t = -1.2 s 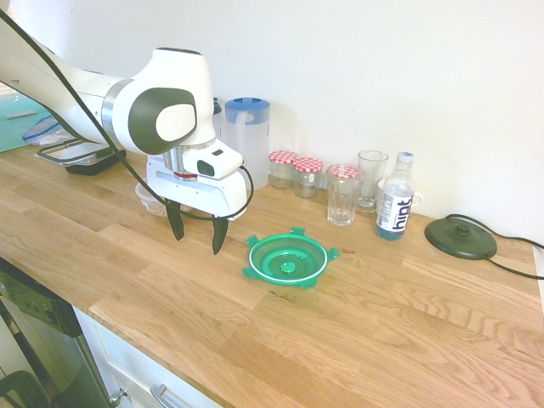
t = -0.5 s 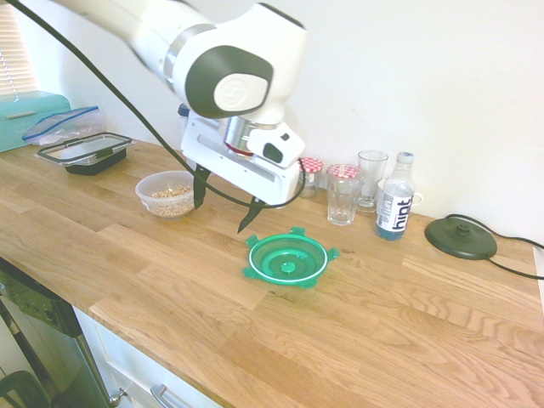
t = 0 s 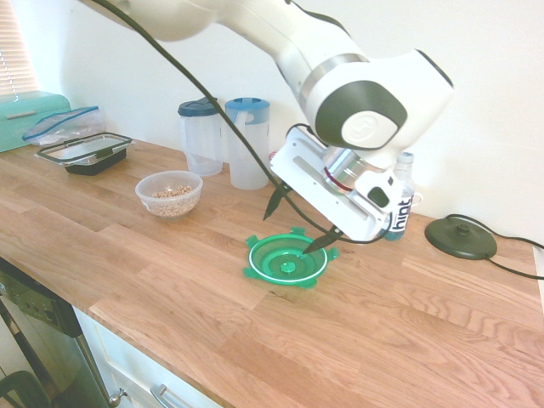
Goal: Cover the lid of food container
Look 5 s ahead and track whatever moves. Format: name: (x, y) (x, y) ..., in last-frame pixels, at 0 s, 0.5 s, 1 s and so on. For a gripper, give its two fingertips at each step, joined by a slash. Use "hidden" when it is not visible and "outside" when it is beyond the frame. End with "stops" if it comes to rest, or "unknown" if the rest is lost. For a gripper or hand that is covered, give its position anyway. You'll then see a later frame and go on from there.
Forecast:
green round container lid: (289, 259) (289, 259) (289, 259) (289, 259) (286, 258) (281, 255) (278, 248) (282, 218) (279, 169) (262, 150) (230, 133)
gripper: (305, 250)/(273, 221) (328, 275)/(301, 242) (320, 274)/(296, 243) (312, 275)/(289, 242) (309, 277)/(289, 247) (303, 273)/(292, 258) (300, 266)/(296, 260) (317, 229)/(317, 229) (310, 156)/(310, 156) (289, 128)/(289, 128) (241, 97)/(241, 97)

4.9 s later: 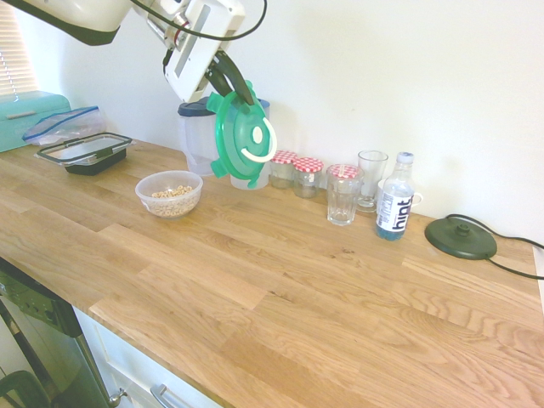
green round container lid: (241, 134) (207, 137) (179, 145) (164, 150) (164, 157) (167, 162) (169, 166) (169, 170) (167, 175) (167, 177) (167, 180)
gripper: (253, 103)/(253, 103) (195, 99)/(195, 99) (173, 112)/(173, 112) (159, 117)/(159, 117) (158, 125)/(158, 125) (165, 134)/(165, 134) (165, 135)/(165, 135) (167, 143)/(167, 143) (161, 145)/(161, 154) (147, 149)/(140, 167) (147, 141)/(126, 157)

